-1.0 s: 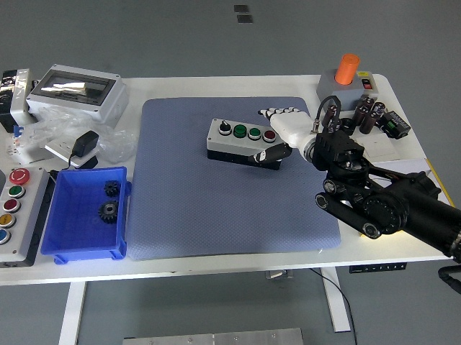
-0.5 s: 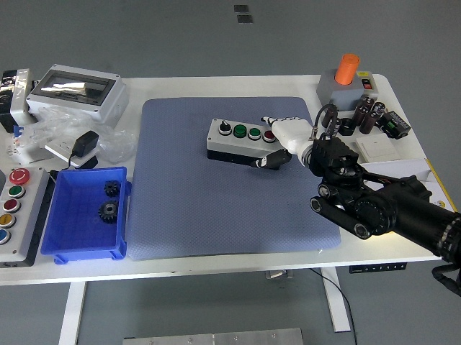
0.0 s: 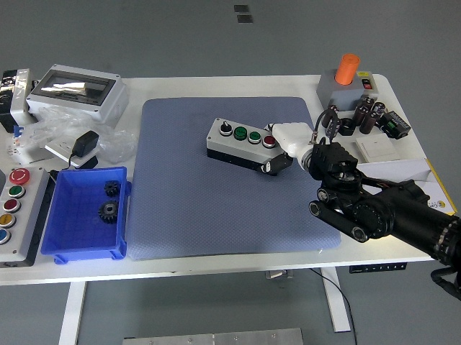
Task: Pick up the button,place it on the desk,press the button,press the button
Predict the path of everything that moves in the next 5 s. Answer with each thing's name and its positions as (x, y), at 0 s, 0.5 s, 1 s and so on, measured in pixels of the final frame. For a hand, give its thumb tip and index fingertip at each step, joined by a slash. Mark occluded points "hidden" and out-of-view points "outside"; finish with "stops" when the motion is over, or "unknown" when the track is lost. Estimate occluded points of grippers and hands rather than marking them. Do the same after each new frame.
grey push-button control box: (244, 146) (238, 137) (223, 135) (200, 165) (214, 175) (222, 179) (227, 182) stops
white five-fingered robot hand: (259, 168)/(265, 129) (251, 155)/(258, 116) (237, 155)/(244, 111) (221, 185)/(220, 140) (233, 193)/(232, 151) (243, 199)/(241, 155) (246, 202)/(241, 156) (244, 201)/(234, 149) (245, 184)/(238, 125) (251, 167)/(246, 109) (257, 191)/(238, 150)

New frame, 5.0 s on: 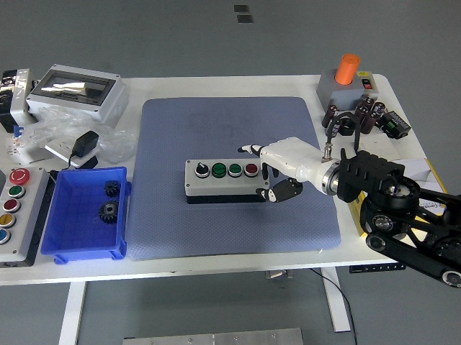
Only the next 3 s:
white five-fingered robot hand: (257, 191)/(238, 150) (254, 180)/(238, 162) (255, 188)/(238, 169) (242, 160)/(223, 143) (241, 159)/(230, 133) (226, 189)/(221, 130) (227, 197)/(224, 143)

